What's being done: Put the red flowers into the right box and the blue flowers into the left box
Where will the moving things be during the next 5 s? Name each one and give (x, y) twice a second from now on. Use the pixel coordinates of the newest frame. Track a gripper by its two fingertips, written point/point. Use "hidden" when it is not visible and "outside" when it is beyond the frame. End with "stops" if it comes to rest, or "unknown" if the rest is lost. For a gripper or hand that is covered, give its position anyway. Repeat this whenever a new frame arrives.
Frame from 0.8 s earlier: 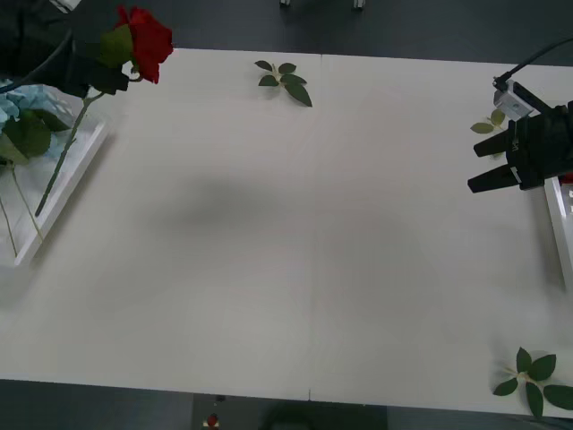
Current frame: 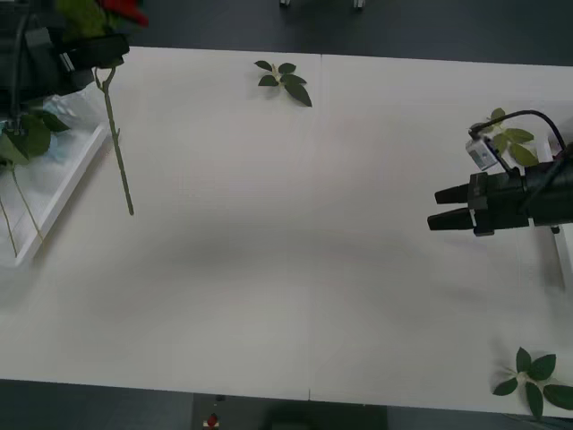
red rose with stem: (107, 68) (157, 71) (207, 73) (253, 77) (278, 82) (282, 81) (281, 79) (355, 74) (447, 67) hidden hidden
left gripper: (122, 41)/(127, 44) (169, 50)/(175, 53) (217, 58)/(223, 62) (261, 68)/(267, 73) (284, 79)/(291, 83) (289, 78)/(296, 82) (284, 76)/(297, 82) (266, 70)/(285, 79) (246, 63)/(269, 74) (180, 55)/(209, 77) (103, 76)/(126, 112)
right gripper: (436, 197)/(429, 223) (401, 187)/(388, 212) (366, 176)/(347, 200) (328, 165)/(303, 187) (289, 156)/(258, 171) (275, 154)/(258, 161) (273, 156)/(266, 158) (349, 147)/(343, 149) (443, 137)/(438, 139) outside outside

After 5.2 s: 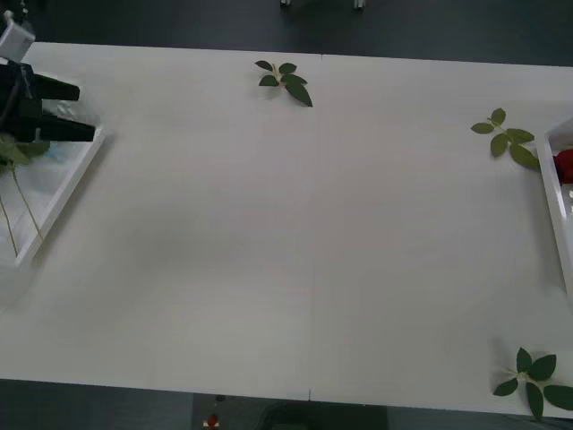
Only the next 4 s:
left gripper: (78, 93)/(94, 133) (92, 147)/(85, 198) (120, 198)/(105, 256) (158, 247)/(144, 309) (176, 257)/(161, 327) (189, 245)/(176, 316) (186, 267)/(165, 340) (183, 251)/(169, 322) (189, 232)/(189, 299)
right gripper: outside outside outside outside outside (528, 119)/(528, 148) (485, 190)/(485, 225) (449, 205)/(443, 244) (439, 191)/(429, 230)

